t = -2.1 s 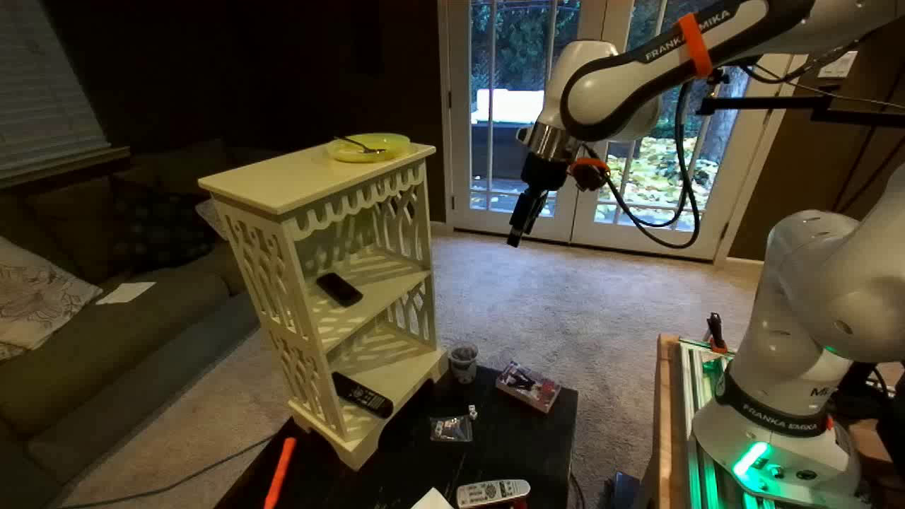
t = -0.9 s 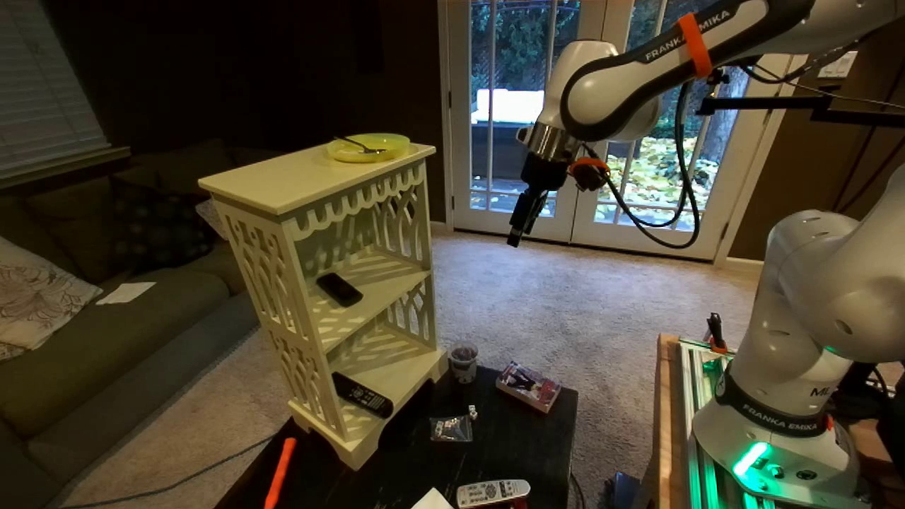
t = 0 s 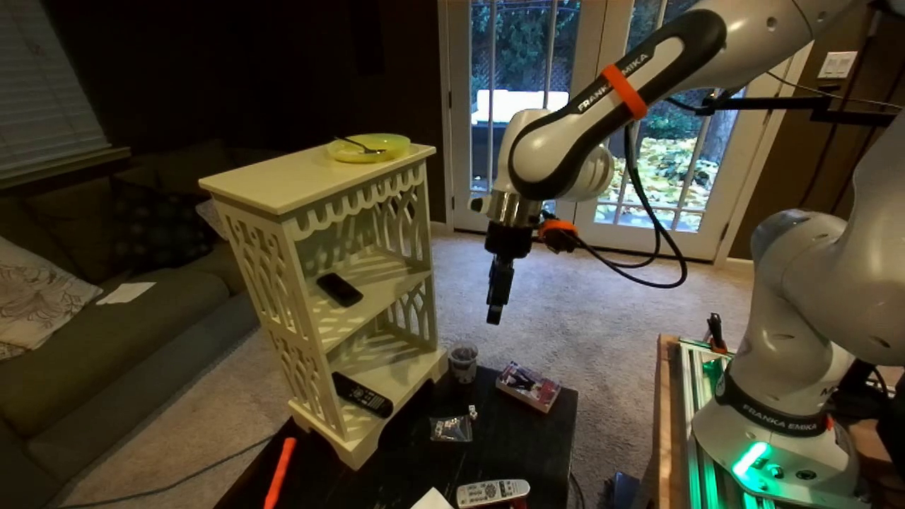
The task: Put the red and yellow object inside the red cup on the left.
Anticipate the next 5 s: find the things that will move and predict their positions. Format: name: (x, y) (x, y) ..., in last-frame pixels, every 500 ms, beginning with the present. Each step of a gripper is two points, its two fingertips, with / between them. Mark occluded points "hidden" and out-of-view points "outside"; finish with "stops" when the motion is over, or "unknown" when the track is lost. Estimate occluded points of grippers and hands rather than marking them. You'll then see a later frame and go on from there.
gripper: (492, 303)/(492, 321) (486, 369)/(499, 394) (466, 367)/(477, 398) (457, 435)/(472, 474) (438, 474)/outside (430, 487)/outside (430, 507)/outside (419, 508)/outside (416, 506)/outside stops

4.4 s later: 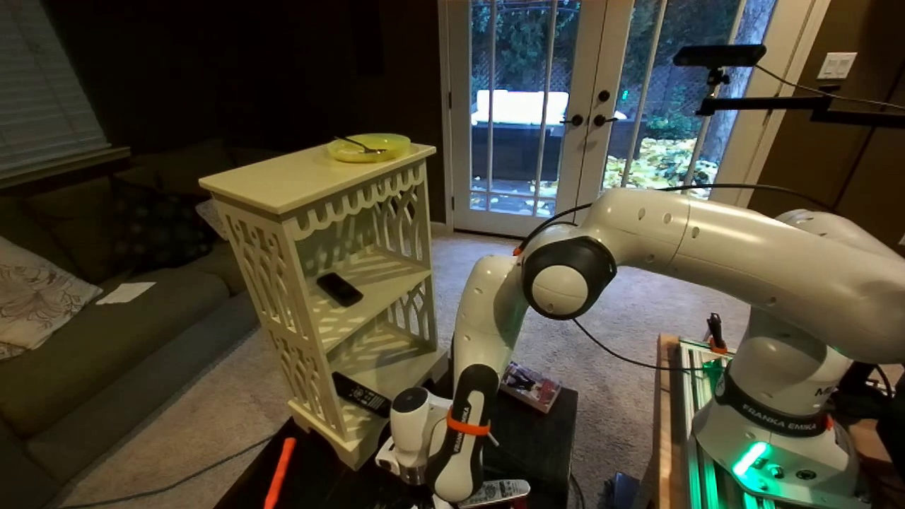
gripper: (420, 501)/outside (423, 504)/outside (419, 506)/outside outside (413, 496)/outside outside (415, 504)/outside outside outside stops

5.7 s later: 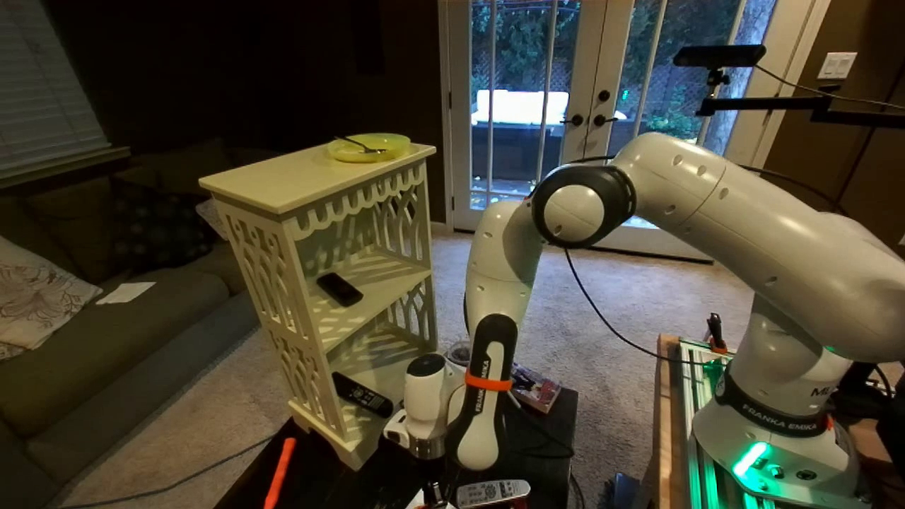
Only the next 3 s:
red and yellow object: hidden (485, 505) (512, 505) (519, 506) (522, 508) hidden hidden
gripper: (428, 501)/outside (490, 500)/outside (501, 502)/outside (513, 502)/outside (513, 507)/outside (511, 507)/outside (506, 502)/outside

